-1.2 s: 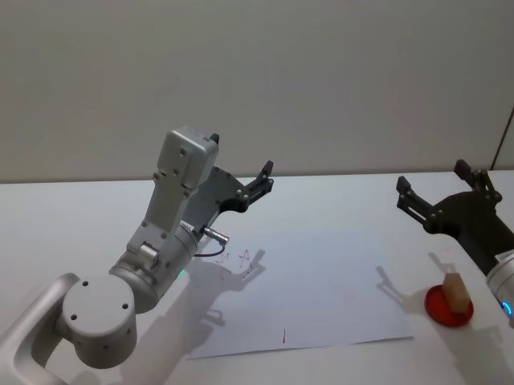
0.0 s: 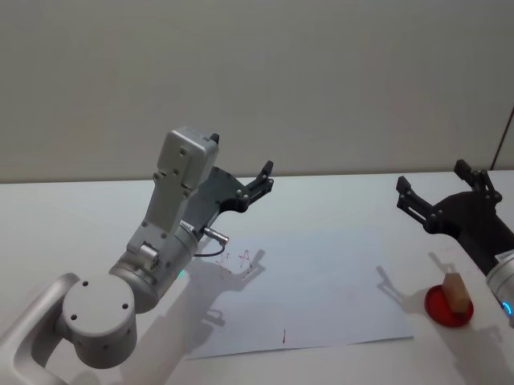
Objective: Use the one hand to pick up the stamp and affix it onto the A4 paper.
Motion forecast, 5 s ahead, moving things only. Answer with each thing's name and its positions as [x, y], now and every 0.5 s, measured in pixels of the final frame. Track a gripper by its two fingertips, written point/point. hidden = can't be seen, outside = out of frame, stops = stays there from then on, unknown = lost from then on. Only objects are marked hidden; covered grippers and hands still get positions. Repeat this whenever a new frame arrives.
wooden block stamp: [456, 293] [456, 293] [456, 293] [456, 293] [456, 293] [456, 293] [456, 293] [455, 292] [440, 282] [406, 259] [370, 242]
round red ink pad: [449, 306] [449, 306] [449, 306] [449, 306] [449, 306] [449, 306] [449, 306] [448, 306] [446, 304] [441, 299] [438, 296]
robot's right gripper: [401, 184]/[455, 167] [402, 185]/[456, 168] [433, 219]/[492, 207] [446, 251]/[506, 240] [439, 269]/[496, 260] [433, 287]/[488, 279] [430, 294]/[477, 286] [440, 295]/[463, 291] [441, 288]/[453, 286] [411, 257]/[422, 253] [361, 244]/[371, 238]

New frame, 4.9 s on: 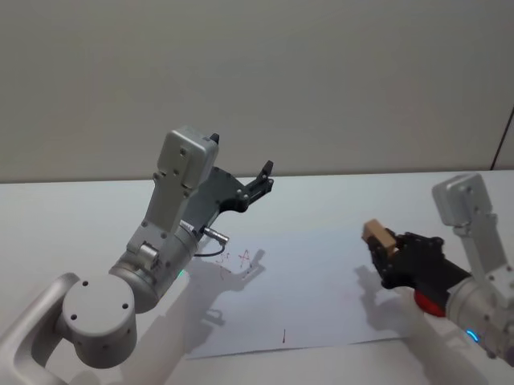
wooden block stamp: [379, 240] [346, 259] [338, 282] [339, 268] [340, 228] [375, 207] [418, 227] [438, 254] [446, 269] [442, 280] [438, 290]
robot's right gripper: [371, 243]/[382, 237] [337, 263]/[345, 257] [334, 292]/[342, 286] [334, 286]/[341, 279] [332, 237]/[340, 229] [369, 205]/[379, 197] [416, 237]/[428, 231] [433, 258]/[444, 253] [439, 275]/[450, 270] [435, 287]/[446, 283] [423, 293]/[448, 282]

